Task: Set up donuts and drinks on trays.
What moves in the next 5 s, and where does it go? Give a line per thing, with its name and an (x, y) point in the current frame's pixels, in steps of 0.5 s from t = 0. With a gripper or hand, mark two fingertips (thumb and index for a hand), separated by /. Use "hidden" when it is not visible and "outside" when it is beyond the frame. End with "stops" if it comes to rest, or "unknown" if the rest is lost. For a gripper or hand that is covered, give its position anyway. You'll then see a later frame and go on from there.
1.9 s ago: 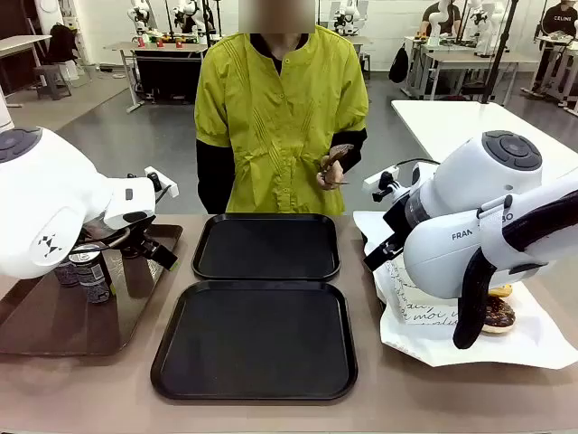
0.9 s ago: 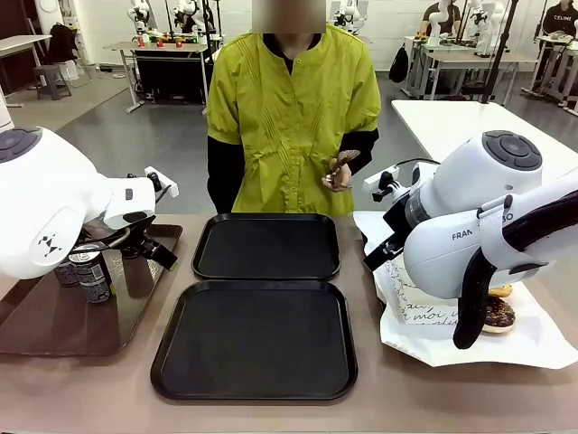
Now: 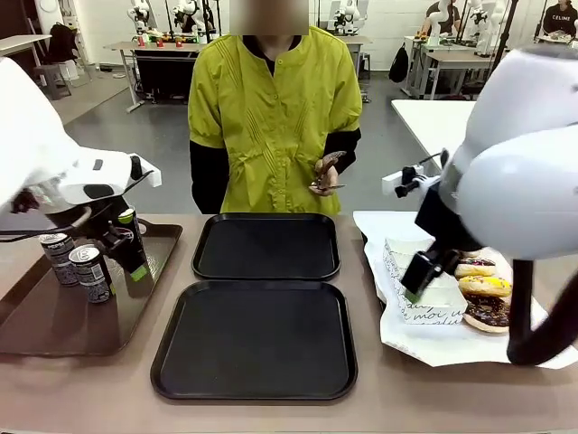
metal tongs: (327, 172) (327, 170) (326, 170) (326, 170) (324, 171) (332, 171) (373, 173) (439, 180) (496, 195) (499, 204) (490, 195)
hand on the left: outside outside outside outside outside outside outside outside outside (238, 193)/(232, 199) (307, 198)/(307, 210)
hand on the right: (319, 165)/(314, 184) (319, 165)/(315, 184) (319, 165)/(315, 184) (319, 166)/(315, 185) (319, 166)/(314, 185) (328, 166)/(325, 185) (374, 165)/(377, 184) (443, 167)/(455, 184) (495, 187)/(506, 203) (498, 198)/(507, 215) (488, 187)/(499, 200)
robot's left gripper: (139, 277)/(111, 253) (129, 280)/(100, 256) (126, 245)/(102, 246) (47, 201)/(55, 237) outside outside outside outside outside (5, 200)/outside (31, 212)/outside
robot's right gripper: (449, 274)/(413, 298) (461, 283)/(424, 307) (462, 274)/(428, 270) (542, 273)/(531, 234) outside outside outside stops

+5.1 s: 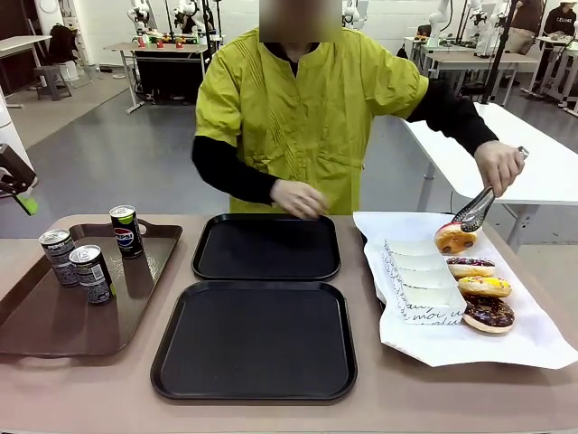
red glazed donut: (456, 238) (452, 232) (419, 201) (331, 176) (279, 207) (289, 262) (299, 316) (305, 345) (305, 350) stops
white printed paper box: (413, 255) (413, 255) (374, 234) (305, 206) (278, 225) (290, 278) (302, 332) (307, 357) stops
metal tongs: (488, 193) (477, 188) (447, 174) (373, 162) (331, 169) (347, 168) (362, 166) (368, 164) (358, 163) (342, 163) (330, 166)
hand on the left: (324, 199)/(325, 212) (390, 242)/(388, 253) (353, 218)/(357, 234) (284, 190)/(286, 205) (258, 204)/(256, 222) (268, 255)/(265, 278) (277, 305)/(273, 333) (281, 324)/(267, 359) outside outside outside
hand on the right: (486, 184)/(498, 196) (474, 181)/(488, 190) (447, 164)/(460, 173) (380, 153)/(384, 164) (341, 161)/(337, 174) (349, 163)/(346, 179) (356, 164)/(355, 184) (358, 163)/(357, 185) (348, 162)/(346, 184) (333, 161)/(329, 184) (322, 163)/(318, 186)
robot's left gripper: (31, 214)/outside (30, 213)/outside (78, 221)/(27, 231) (89, 239)/(41, 241) (100, 257)/(54, 258) (107, 263)/(62, 264) (111, 267)/(66, 269) (111, 270)/(67, 272) (109, 273)/(74, 274) (104, 274)/(83, 275) (102, 276)/(74, 277)

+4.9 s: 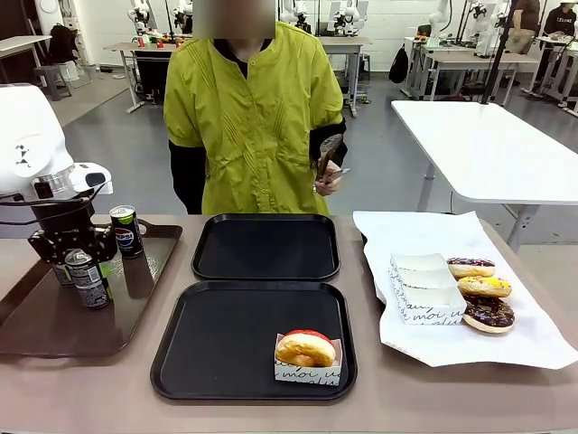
black Pepsi can: (88, 278) (65, 262) (50, 241) (52, 241) (92, 251) (173, 267) (213, 292) (211, 304) stops
dark donut with pink sprinkles: (471, 268) (471, 268) (471, 268) (471, 268) (469, 267) (467, 262) (456, 216) (442, 178) (424, 165) (359, 149) (261, 181)
white printed paper box: (419, 270) (419, 270) (419, 270) (419, 270) (419, 270) (419, 270) (419, 270) (419, 270) (396, 238) (309, 211) (264, 209)
metal tongs: (330, 165) (333, 170) (387, 181) (472, 201) (510, 218) (504, 217) (481, 192) (468, 163) (453, 158) (393, 150) (315, 175)
hand on the left: outside outside outside outside (224, 212)/(218, 220) (241, 195)/(238, 203) (331, 234)/(330, 247) (398, 255)/(395, 268) (374, 220)/(377, 240) (290, 195)/(295, 211) (242, 189)/(249, 203)
hand on the right: (322, 163)/(318, 185) (326, 166)/(321, 188) (377, 175)/(380, 196) (467, 193)/(483, 214) (505, 213)/(520, 232) (504, 209)/(517, 228) (480, 181)/(499, 191) (463, 156)/(480, 165) (451, 150)/(466, 162) (400, 146)/(408, 160) (323, 167)/(316, 180)
robot's left gripper: (104, 276)/(77, 277) (83, 261)/(50, 260) (73, 240)/(36, 243) (76, 241)/(39, 244) (96, 249)/(61, 249) (190, 269)/(163, 263) (228, 295)/(205, 284) (225, 309)/(204, 297) (225, 311)/(198, 296) (234, 304)/(198, 286) (223, 282)/(176, 268)

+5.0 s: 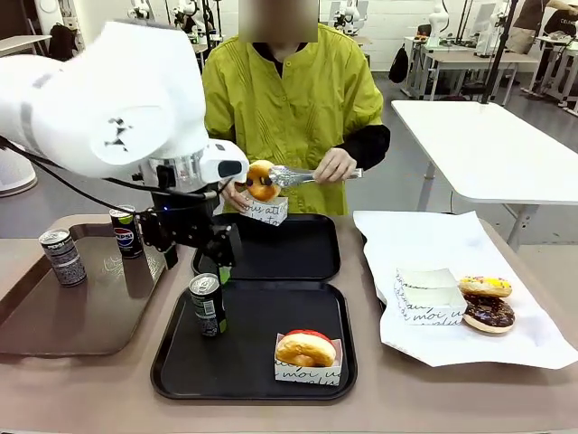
dark donut with pink sprinkles: (261, 181) (261, 190) (262, 207) (306, 243) stops
white printed paper box: (264, 209) (261, 206) (264, 220) (306, 253) stops
metal tongs: (315, 175) (310, 177) (350, 152) (370, 152) (366, 152) (355, 151) (345, 150) (338, 149) (345, 153) (358, 162) (412, 188)
hand on the left: (242, 189)/(249, 203) (246, 180)/(244, 200) (246, 197)/(247, 218) (287, 237)/(293, 253) (283, 228)/(276, 241) outside outside outside outside outside outside
hand on the right: (323, 167)/(316, 180) (317, 166)/(312, 181) (349, 161)/(345, 178) (363, 152)/(360, 175) (358, 151)/(355, 175) (348, 150)/(343, 173) (337, 150)/(332, 172) (331, 149)/(325, 172) (336, 151)/(333, 176) (347, 162)/(349, 184) (414, 180)/(430, 198)
robot's left gripper: (223, 282)/(176, 268) (218, 276)/(167, 263) (219, 278)/(168, 265) (218, 276)/(168, 263) (160, 195)/(109, 193) (78, 159)/(23, 160) (41, 158)/outside (45, 160)/outside (45, 160)/outside (46, 187)/outside (57, 224)/(5, 229)

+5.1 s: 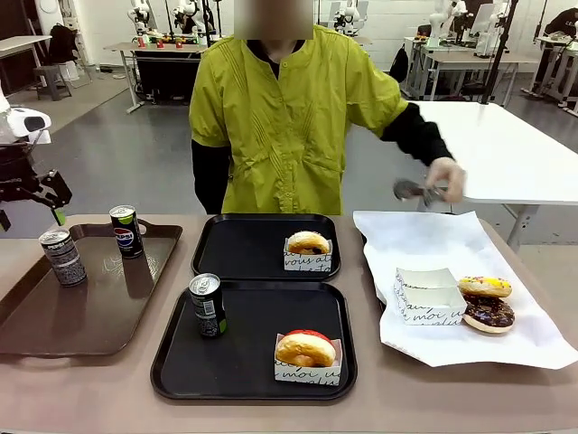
black Pepsi can: (62, 258) (62, 258) (62, 258) (62, 258) (62, 258) (62, 258) (62, 258) (61, 258) (57, 255) (51, 250) (23, 222)
yellow glazed donut: (485, 288) (485, 288) (485, 285) (479, 273) (468, 232) (447, 178) (425, 161) (422, 158) (408, 144) (381, 120) (300, 131)
white printed paper box: (425, 287) (425, 287) (425, 287) (425, 287) (425, 287) (425, 287) (423, 285) (415, 276) (375, 239) (296, 171) (263, 185)
metal tongs: (424, 193) (512, 219) (532, 244) (523, 234) (491, 205) (438, 181) (410, 176) (407, 175) (399, 166) (387, 150) (331, 152)
hand on the left: outside outside outside outside (253, 196)/(248, 206) (334, 208)/(330, 221) (403, 258)/(397, 273) (408, 255)/(399, 274) (375, 224)/(365, 235) (275, 165)/(281, 175) (244, 167)/(247, 184)
hand on the right: (430, 184)/(449, 201) (507, 209)/(524, 229) (519, 238)/(536, 260) (512, 226)/(528, 246) (484, 196)/(496, 210) (430, 175)/(435, 186) (402, 172)/(404, 185) (398, 170)/(400, 185) (391, 164)/(394, 179) (381, 155)/(382, 168) (338, 149)/(336, 162)
robot's left gripper: (60, 224)/(8, 230) (61, 225)/(10, 230) (74, 223)/(28, 224) (75, 239)/(31, 237) (73, 247)/(29, 246) (77, 252)/(35, 251) (80, 253)/(38, 251) (78, 256)/(46, 255) (75, 256)/(49, 255) (67, 246)/(40, 246) (38, 216)/(5, 216)

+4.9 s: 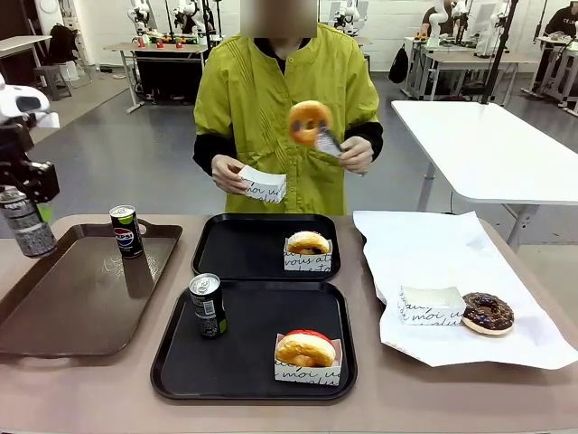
black Pepsi can: (26, 222) (10, 220) (16, 220) (49, 216) (106, 221) (43, 227) (5, 231) (5, 231) (5, 231) (27, 228) (64, 225)
yellow glazed donut: (310, 123) (262, 164) (259, 175) (261, 184) (282, 223) (297, 273) (305, 303) stops
white printed paper box: (263, 184) (262, 186) (261, 188) (264, 197) (285, 239) (298, 284) (306, 311) stops
metal tongs: (336, 149) (312, 163) (318, 158) (347, 150) (354, 154) (358, 154) (359, 155) (351, 159) (347, 167) (375, 188) (419, 217)
hand on the left: (245, 167)/(247, 184) (243, 167)/(245, 184) (241, 169)/(244, 186) (242, 179)/(245, 196) (258, 217)/(263, 235) (268, 254)/(265, 278) (251, 235)/(244, 251) outside outside outside outside
hand on the right: (342, 147)/(341, 161) (319, 154)/(312, 166) (325, 154)/(320, 168) (344, 159)/(341, 174) (344, 156)/(348, 174) (347, 156)/(351, 174) (346, 159)/(346, 177) (336, 161)/(331, 179) (332, 163)/(328, 181) (361, 178)/(355, 193) (407, 200)/(399, 208)
robot's left gripper: (44, 220)/(13, 219) (24, 214)/outside (28, 217)/outside (65, 214)/(35, 210) (136, 221)/(113, 213) (55, 219)/(33, 208) (16, 227)/outside (15, 224)/outside (14, 224)/outside (16, 225)/outside (81, 225)/(61, 215)

